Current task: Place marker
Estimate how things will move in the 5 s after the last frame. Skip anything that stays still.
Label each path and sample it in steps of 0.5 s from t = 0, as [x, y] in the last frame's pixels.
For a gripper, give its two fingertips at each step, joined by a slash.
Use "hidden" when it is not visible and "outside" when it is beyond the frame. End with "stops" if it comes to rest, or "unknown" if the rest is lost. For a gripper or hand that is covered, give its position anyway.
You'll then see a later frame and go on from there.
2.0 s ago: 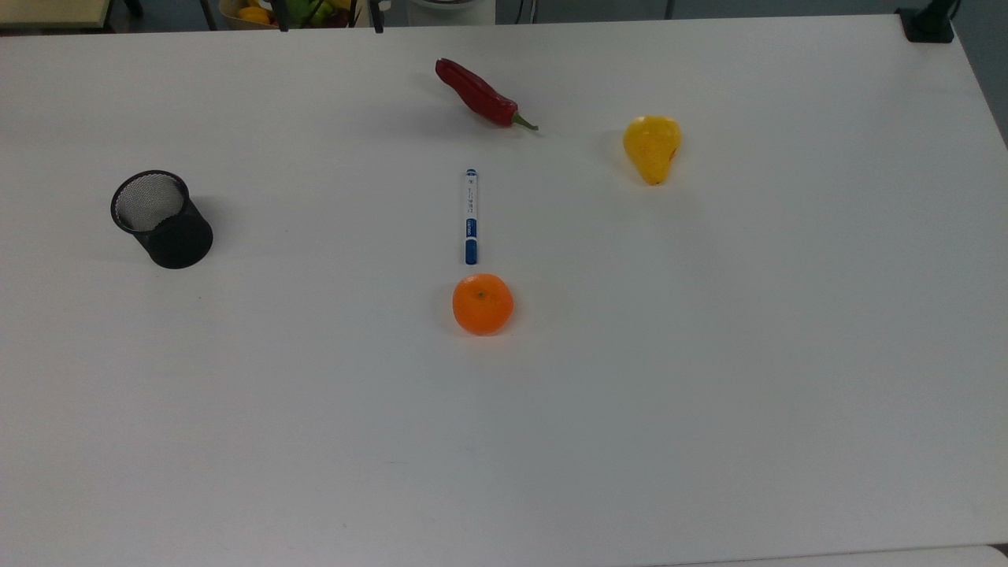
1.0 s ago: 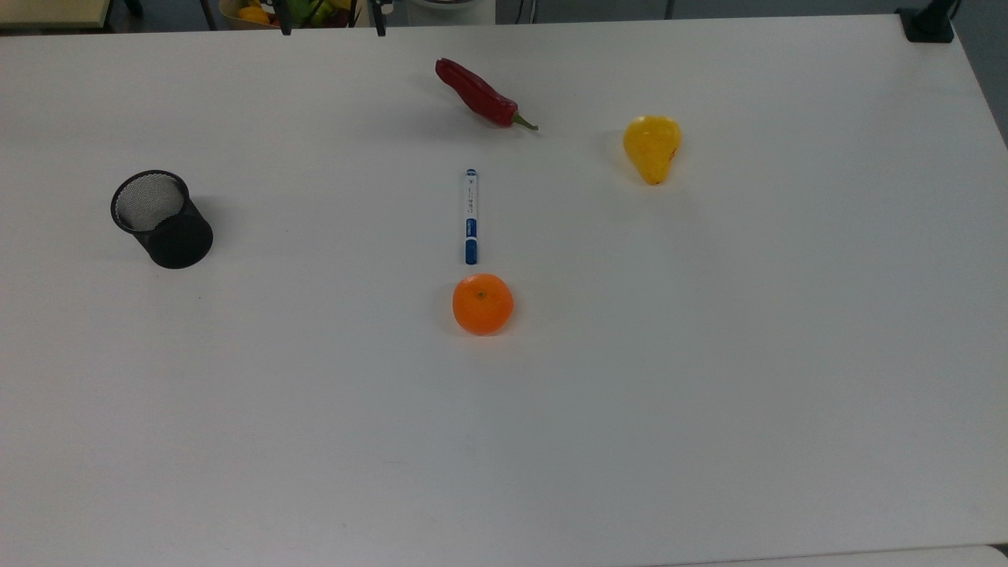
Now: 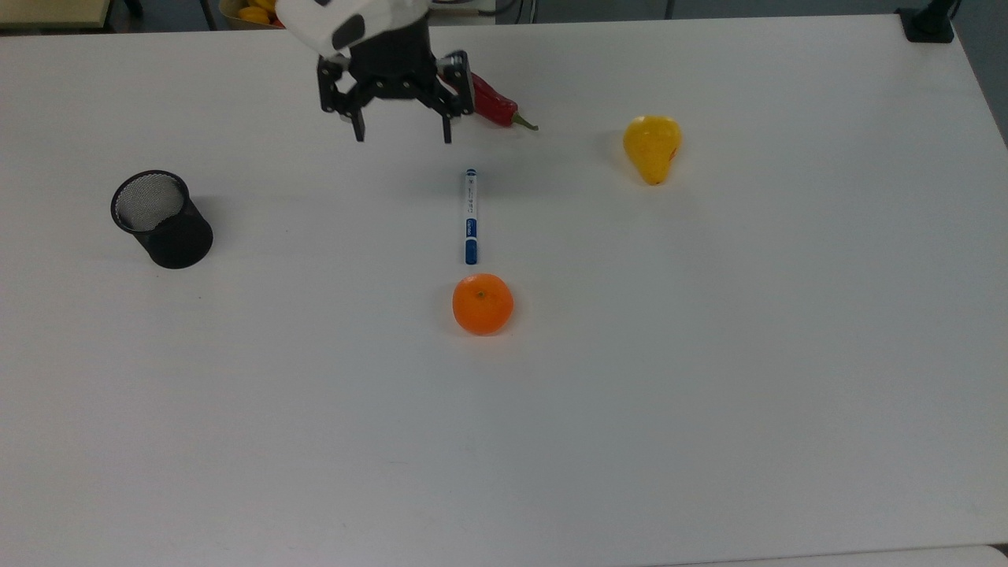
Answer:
blue and white marker: [471, 216] [471, 216] [471, 216] [471, 216] [471, 216] [471, 216] [465, 209] [432, 162] [381, 93] [276, 68] [169, 109]
gripper: [363, 138]/[443, 140] [407, 183]/[480, 189] [427, 221]/[493, 229] [441, 238]/[493, 243] [452, 242]/[486, 245] [461, 244]/[473, 245] [458, 239]/[470, 240] [424, 188]/[437, 190] [369, 115]/[384, 116] [247, 91]/[262, 92] [137, 123]/[152, 127]

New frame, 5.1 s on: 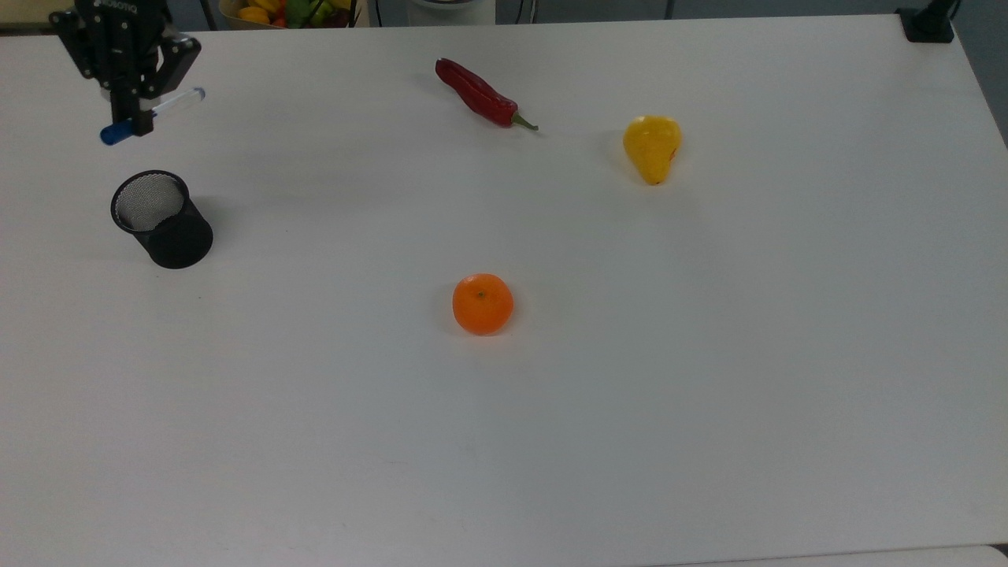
blue and white marker: [153, 117] [108, 159] [105, 182] [124, 197] [135, 204] [156, 210] stops
gripper: [126, 130]/[140, 134] [84, 172]/[97, 177] [61, 195]/[73, 202] [89, 212]/[101, 218] [101, 211]/[117, 219] [81, 194]/[136, 221] [58, 161]/[123, 194] [40, 82]/[112, 110] outside outside [337, 10]/[425, 10]

